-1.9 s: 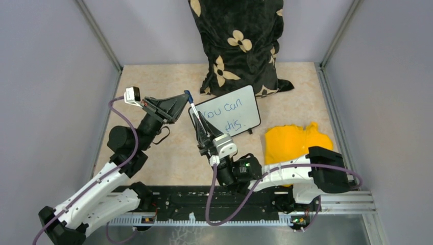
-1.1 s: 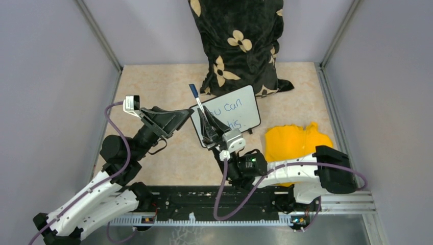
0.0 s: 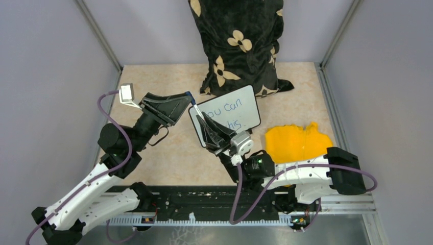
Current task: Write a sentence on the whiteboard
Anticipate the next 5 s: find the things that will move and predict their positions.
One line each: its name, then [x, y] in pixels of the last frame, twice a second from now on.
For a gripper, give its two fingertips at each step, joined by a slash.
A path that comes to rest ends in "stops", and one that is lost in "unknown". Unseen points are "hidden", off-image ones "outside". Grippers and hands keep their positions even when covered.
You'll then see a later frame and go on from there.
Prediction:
white marker with blue cap: [199, 112] [198, 114] [199, 114] [198, 114] [196, 115] [192, 116] [184, 117] [177, 118] [180, 129] [172, 136] [178, 138]
robot's left gripper: [190, 93]/[191, 96] [193, 98]/[193, 98] [197, 100]/[197, 100] [194, 108]/[194, 111] [196, 106]/[197, 109] [197, 109]/[197, 109] [192, 107]/[192, 107] [179, 111]/[179, 111] [181, 123]/[181, 123] [172, 130]/[172, 130] [178, 135]/[178, 135]
robot's right gripper: [199, 114]/[201, 113] [197, 116]/[199, 114] [199, 115]/[201, 114] [198, 116]/[200, 114] [196, 118]/[198, 116] [194, 119]/[197, 117] [183, 137]/[203, 117] [213, 143]/[233, 123] [219, 143]/[240, 130] [216, 151]/[236, 137] [215, 154]/[234, 140]

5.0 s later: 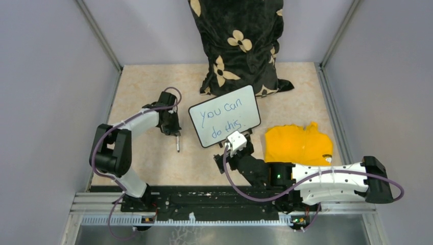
robot's left gripper: [179, 135]/[179, 135] [180, 133]/[180, 133] [180, 133]/[182, 133] [180, 133]/[182, 132] [180, 133]/[182, 132] [179, 133]/[182, 132] [179, 133]/[181, 132] [178, 133]/[183, 132] [171, 129]/[182, 126] [159, 118]/[176, 110] [157, 118]/[171, 107]
robot's right gripper: [215, 154]/[234, 140] [216, 153]/[235, 139] [216, 152]/[235, 139] [216, 151]/[236, 139] [217, 151]/[236, 139] [217, 151]/[237, 139] [218, 151]/[238, 139] [219, 150]/[238, 138] [219, 150]/[239, 138] [218, 140]/[241, 133] [224, 119]/[247, 117]

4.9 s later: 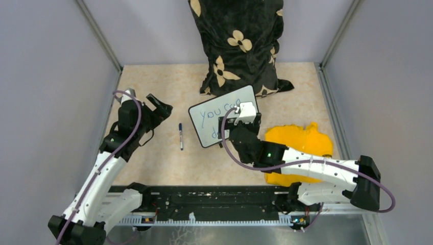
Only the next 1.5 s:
robot's left gripper: [157, 118]/[171, 107] [154, 100]/[173, 98] [148, 62]/[168, 65] [151, 50]/[172, 56]
robot's right gripper: [222, 120]/[245, 117] [256, 104]/[280, 108] [272, 79]/[301, 84] [253, 80]/[283, 79]

